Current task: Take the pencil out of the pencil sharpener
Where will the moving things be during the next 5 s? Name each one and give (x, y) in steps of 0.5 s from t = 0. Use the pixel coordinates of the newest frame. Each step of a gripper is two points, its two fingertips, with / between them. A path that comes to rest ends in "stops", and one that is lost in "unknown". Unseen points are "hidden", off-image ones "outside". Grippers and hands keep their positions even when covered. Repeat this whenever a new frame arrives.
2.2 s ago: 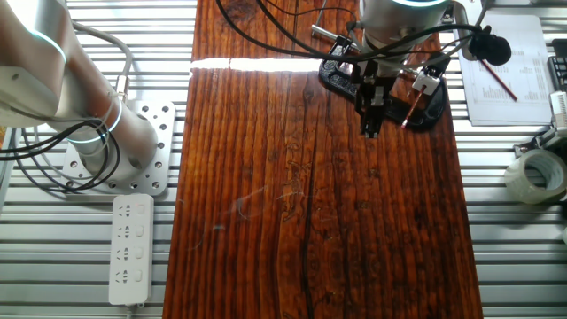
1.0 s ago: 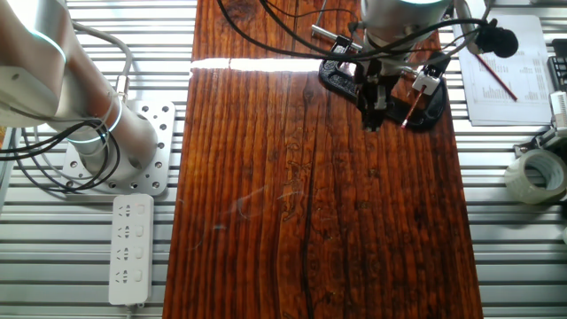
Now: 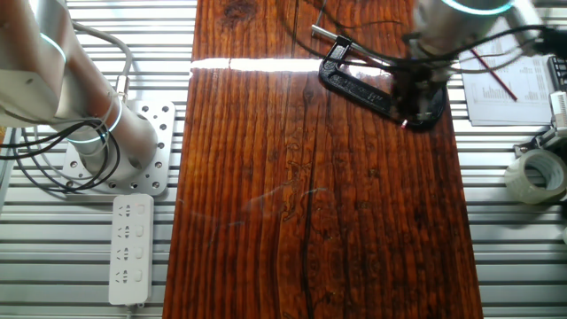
gripper: (400, 117)/(400, 117) (420, 111)/(420, 111) (430, 109)/(430, 109) (427, 104)/(427, 104) (426, 104)/(426, 104) (427, 104)/(427, 104) (426, 105)/(426, 105) (419, 108)/(427, 113) (419, 108)/(427, 114) (418, 106)/(425, 111) (415, 105)/(423, 110)

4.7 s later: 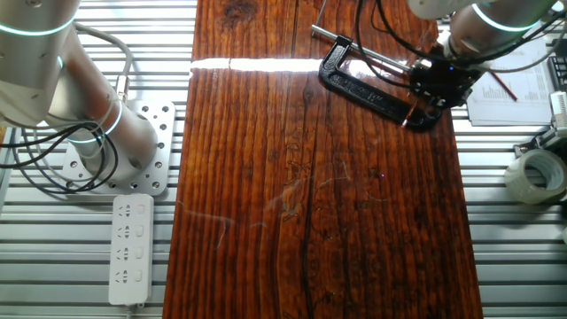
red pencil: (415, 104) (415, 104) (415, 104) (415, 104) (415, 104) (414, 103) (413, 103) (411, 104) (408, 106) (405, 108) (402, 112)
gripper: (416, 106)/(424, 111) (414, 104)/(421, 109) (412, 105)/(419, 110) (411, 107)/(418, 112) (410, 107)/(418, 112) (409, 109)/(414, 112) (409, 110)/(411, 112) (408, 111)/(410, 112) (405, 112)/(408, 113) (402, 114)/(405, 116) (399, 118)/(401, 119)

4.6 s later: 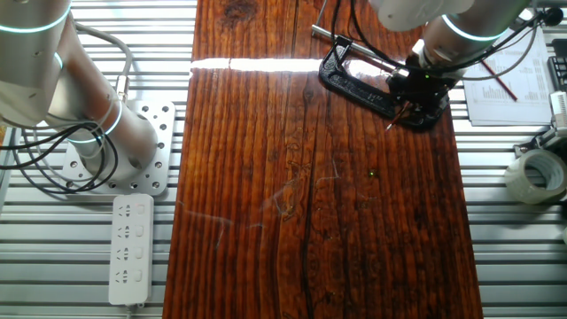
red pencil: (405, 108) (401, 113) (397, 118) (392, 124) (383, 137) (373, 150) (379, 154) (384, 157) stops
gripper: (400, 115)/(402, 116) (397, 118)/(399, 120) (393, 123)/(395, 125) (385, 131)/(387, 132) (370, 144)/(372, 145) (373, 158)/(375, 159) (380, 162)/(382, 163) (379, 165)/(381, 167) stops

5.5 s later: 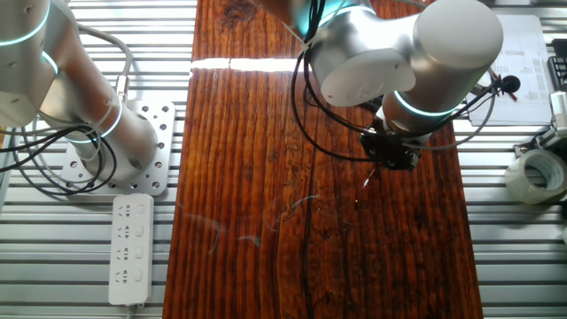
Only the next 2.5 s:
gripper: (378, 167)/(380, 169) (376, 165)/(384, 170) (386, 157)/(394, 162) (403, 156)/(403, 156) (411, 163)/(411, 163) (413, 168)/(413, 168)

